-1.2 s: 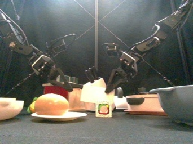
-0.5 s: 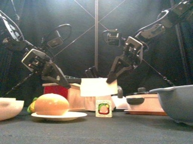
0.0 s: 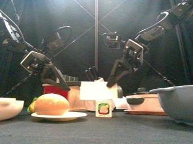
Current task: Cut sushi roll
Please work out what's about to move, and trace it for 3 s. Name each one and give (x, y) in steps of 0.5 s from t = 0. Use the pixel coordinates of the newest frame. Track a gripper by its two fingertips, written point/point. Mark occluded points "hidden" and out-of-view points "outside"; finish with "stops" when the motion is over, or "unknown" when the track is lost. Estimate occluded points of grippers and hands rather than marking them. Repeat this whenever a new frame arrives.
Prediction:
toy cleaver with black handle: (95, 90) (95, 91) (94, 97) (93, 103) stops
robot's left gripper: (69, 89)/(67, 89) (69, 90)/(67, 90) (69, 92)/(67, 92) (67, 105)/(65, 106) (67, 107)/(65, 108) (68, 104)/(67, 105) (70, 100)/(68, 101)
robot's right gripper: (110, 83)/(110, 84) (110, 85)/(110, 86) (110, 89)/(111, 90) (110, 97)/(110, 98) (110, 98)/(110, 99) (108, 97)/(109, 98) (108, 96)/(109, 97)

